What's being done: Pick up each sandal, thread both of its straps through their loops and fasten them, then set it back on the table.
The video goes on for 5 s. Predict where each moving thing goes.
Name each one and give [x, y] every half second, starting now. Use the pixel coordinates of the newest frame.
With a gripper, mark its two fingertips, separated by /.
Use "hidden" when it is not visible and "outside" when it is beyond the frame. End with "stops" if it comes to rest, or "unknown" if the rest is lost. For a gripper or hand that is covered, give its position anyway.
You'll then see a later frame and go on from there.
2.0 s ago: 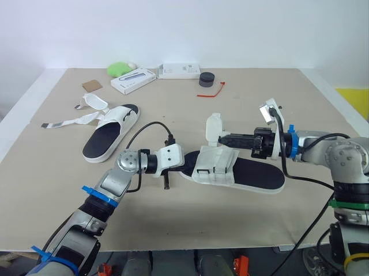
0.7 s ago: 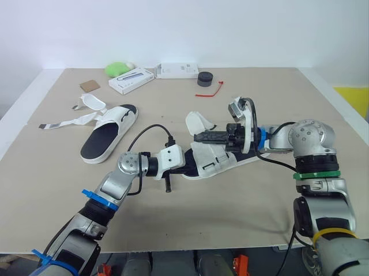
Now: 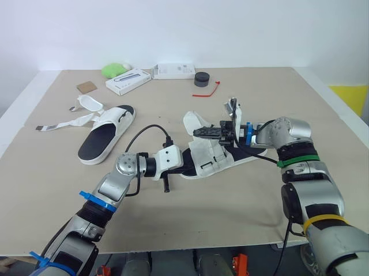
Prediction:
left gripper: [192, 168]/[191, 171] [192, 170]/[191, 173] [193, 172]/[192, 175] [195, 161]/[194, 164] [194, 160]/[193, 162] [194, 163]/[193, 166] [195, 165]/[195, 167] [196, 166]/[195, 168] [194, 166]/[193, 168] [191, 167]/[190, 170] [188, 168]/[188, 171]
right gripper: [193, 132]/[194, 135] [202, 126]/[204, 129] [228, 101]/[229, 103] [225, 133]/[225, 136] [225, 157]/[225, 160] [226, 165]/[226, 168] [224, 167]/[224, 169] [232, 163]/[232, 165] [223, 128]/[224, 131] [197, 131]/[197, 133] [195, 121]/[196, 123]

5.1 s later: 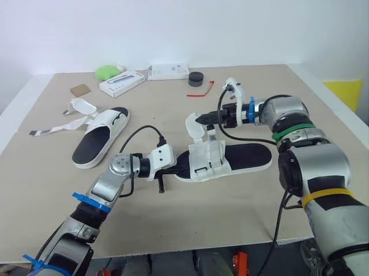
white and black strapped sandal: [223, 159] [223, 159] [221, 159] [222, 160] [224, 161] [227, 161] [230, 160] [233, 160] [237, 169] [242, 185] [246, 189]
left gripper: [188, 168]/[187, 171] [188, 168]/[187, 171] [186, 170]/[186, 173] [187, 170]/[187, 173] [188, 171]/[188, 174] [189, 171]/[189, 174] [191, 171]/[190, 174] [193, 171]/[192, 174] [194, 171]/[194, 174] [196, 172]/[196, 175] [197, 174]/[197, 177]
right gripper: [195, 119]/[195, 121] [193, 121]/[193, 123] [180, 124]/[181, 126] [189, 133]/[187, 137] [197, 143]/[194, 149] [200, 142]/[195, 149] [199, 135]/[194, 142] [198, 128]/[194, 135] [199, 142]/[198, 152] [202, 170]/[206, 186] [217, 145]/[223, 175]

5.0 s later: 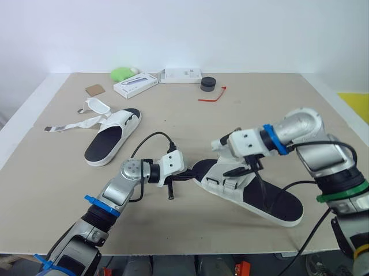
white and black strapped sandal: [246, 189] [247, 186] [246, 185] [245, 179] [244, 171] [243, 167] [243, 167] [242, 166] [241, 166] [242, 173] [243, 173]
left gripper: [197, 174]/[197, 177] [198, 174]/[197, 177] [197, 174]/[196, 177] [201, 174]/[200, 177] [203, 171]/[203, 174] [203, 169]/[203, 172] [202, 169]/[201, 171] stops
right gripper: [217, 145]/[223, 175] [234, 126]/[242, 154] [249, 187]/[265, 228] [256, 201]/[262, 233] [266, 185]/[259, 216] [252, 159]/[245, 182] [223, 139]/[223, 146] [214, 135]/[215, 138] [211, 134]/[212, 138] [216, 195]/[217, 200] [220, 203]/[222, 215]

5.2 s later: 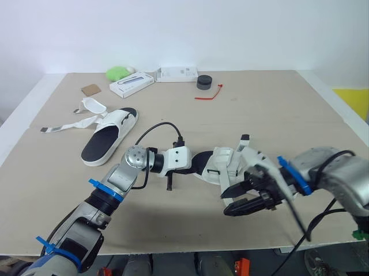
right gripper: [221, 197]/[224, 212] [235, 197]/[232, 207] [238, 196]/[235, 204] [241, 195]/[239, 201] [244, 194]/[242, 198] [231, 199]/[230, 202] [227, 188]/[226, 190] [222, 163]/[222, 166] [212, 146]/[212, 149] [210, 154]/[210, 156] [210, 154]/[210, 156]

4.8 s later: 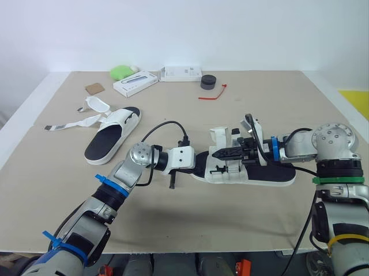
right gripper: [212, 154]/[212, 156] [206, 154]/[207, 156] [204, 148]/[205, 151] [207, 154]/[207, 157] [208, 157]/[208, 160] [208, 162]/[208, 164] [207, 168]/[207, 171] [215, 173]/[213, 178] [224, 177]/[220, 187] [234, 182]/[228, 195] [232, 174]/[226, 187]

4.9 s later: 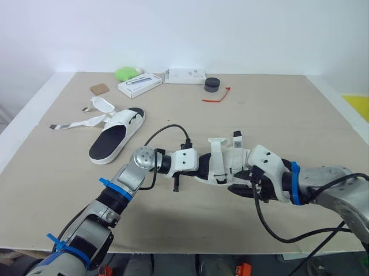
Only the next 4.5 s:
white and black strapped sandal: [245, 168] [237, 163] [241, 163] [242, 164] [248, 176] [252, 183] [251, 182] [250, 180] [251, 174] [252, 178]
right gripper: [234, 175]/[228, 188] [227, 170]/[219, 182] [212, 183]/[208, 190] [215, 182]/[213, 186] [216, 193]/[215, 196] [215, 186]/[215, 189] [215, 162]/[215, 165] [217, 149]/[217, 152] [225, 145]/[224, 148] [218, 142]/[219, 145]

